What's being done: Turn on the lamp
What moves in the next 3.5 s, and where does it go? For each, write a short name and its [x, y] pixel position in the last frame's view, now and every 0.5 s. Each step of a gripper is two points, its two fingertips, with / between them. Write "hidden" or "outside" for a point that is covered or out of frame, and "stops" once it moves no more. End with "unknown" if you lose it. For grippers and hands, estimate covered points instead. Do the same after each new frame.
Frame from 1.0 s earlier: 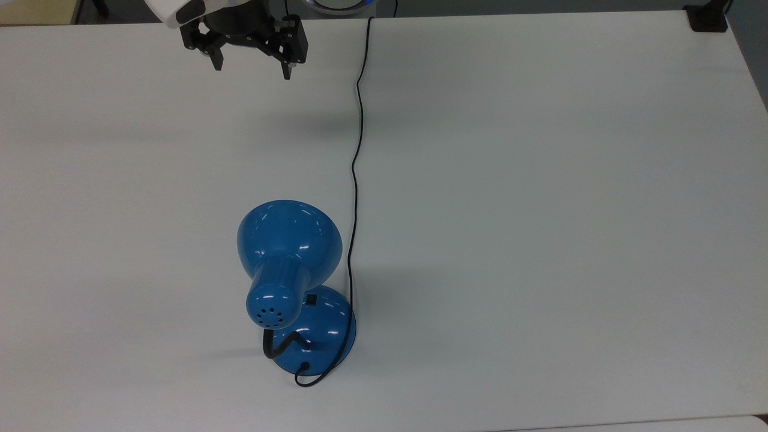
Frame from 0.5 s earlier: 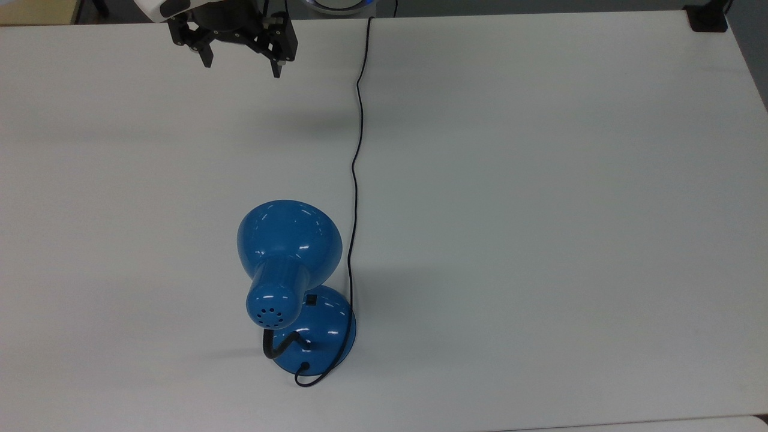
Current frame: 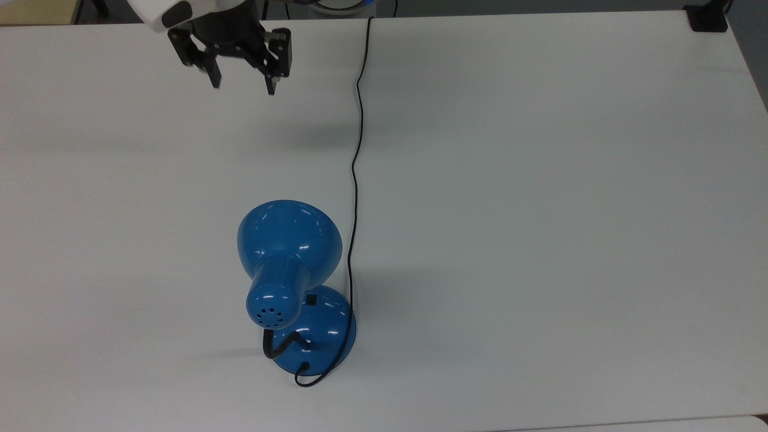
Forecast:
gripper: [222, 86]/[271, 91] [263, 166]/[264, 166] [292, 250]/[293, 250] [301, 289]/[301, 289] [308, 302]/[309, 302] [313, 309]/[314, 309] [309, 295]/[309, 296] [288, 159]/[295, 159]

